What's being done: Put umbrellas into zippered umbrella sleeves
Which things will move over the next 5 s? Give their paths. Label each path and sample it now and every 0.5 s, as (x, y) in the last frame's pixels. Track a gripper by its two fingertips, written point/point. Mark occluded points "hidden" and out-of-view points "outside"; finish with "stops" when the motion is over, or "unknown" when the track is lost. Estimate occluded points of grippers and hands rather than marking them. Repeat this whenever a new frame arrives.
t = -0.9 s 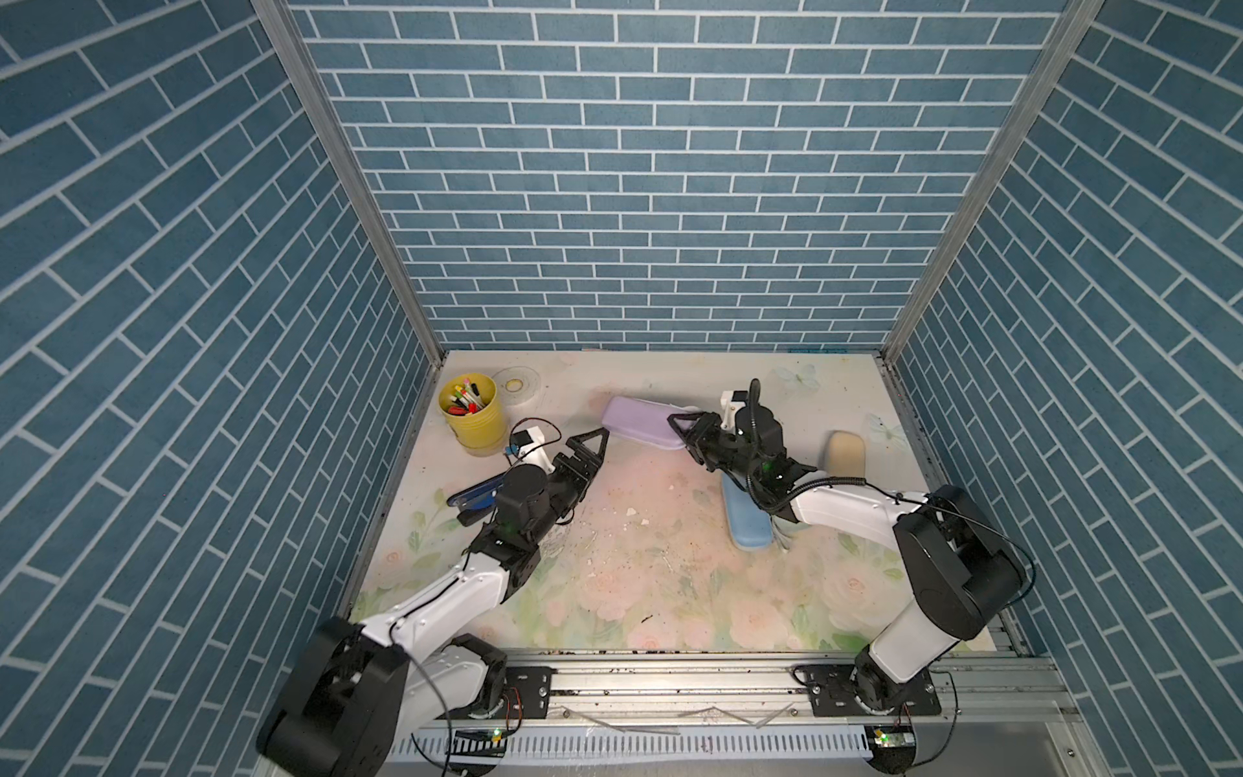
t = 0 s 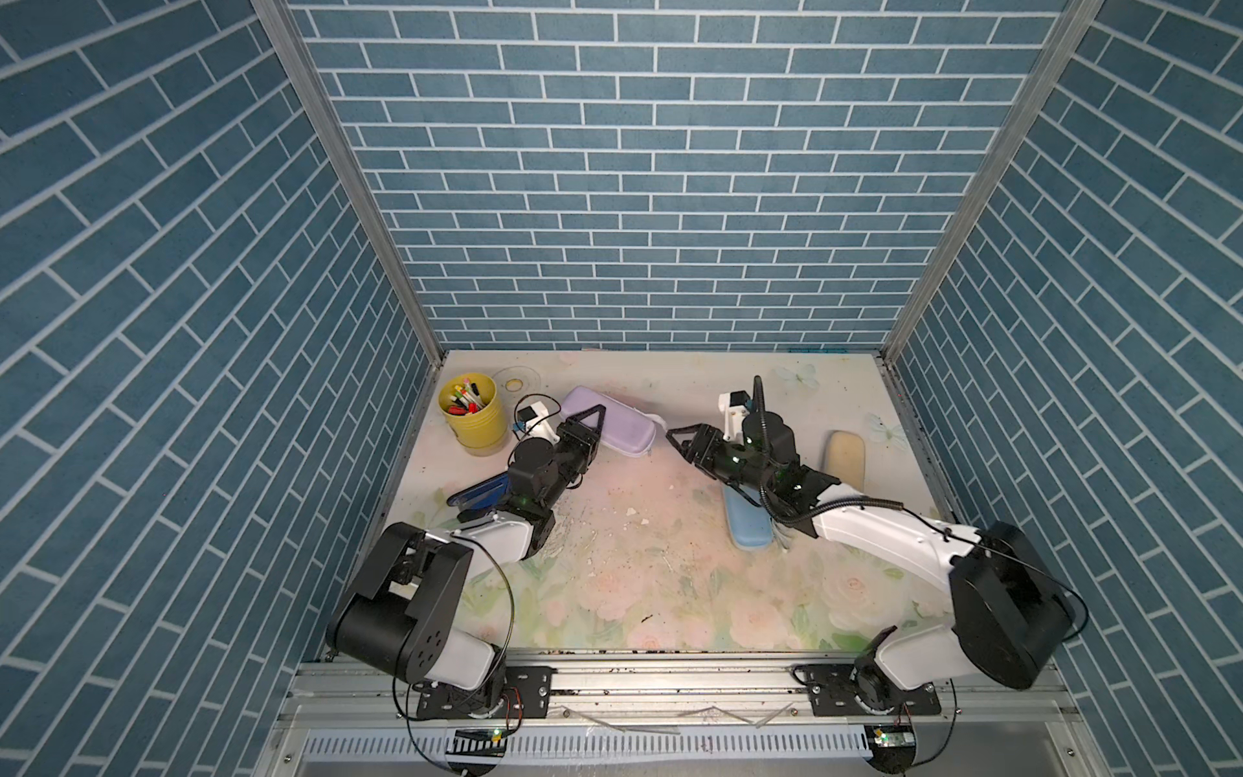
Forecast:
purple zippered umbrella sleeve: (610, 422) (612, 423) (612, 425) (625, 434) (639, 442) (671, 482) (690, 518) stops
robot's left gripper: (602, 418)/(604, 408) (606, 419)/(608, 409) (606, 421)/(608, 412) (616, 424)/(619, 415) (633, 425)/(638, 417) (667, 476)/(675, 471) (661, 501)/(695, 495) (553, 453)/(603, 460) (467, 471)/(518, 465) (470, 454)/(519, 448) (473, 458)/(522, 453)
robot's right gripper: (667, 435)/(680, 445) (650, 475)/(667, 465) (647, 463)/(651, 461) (671, 447)/(671, 447) (677, 452)/(677, 452) (729, 435)/(746, 427) (739, 429)/(758, 424) (832, 446)/(864, 451) (850, 463)/(881, 470) (831, 462)/(878, 470) (829, 462)/(876, 469)

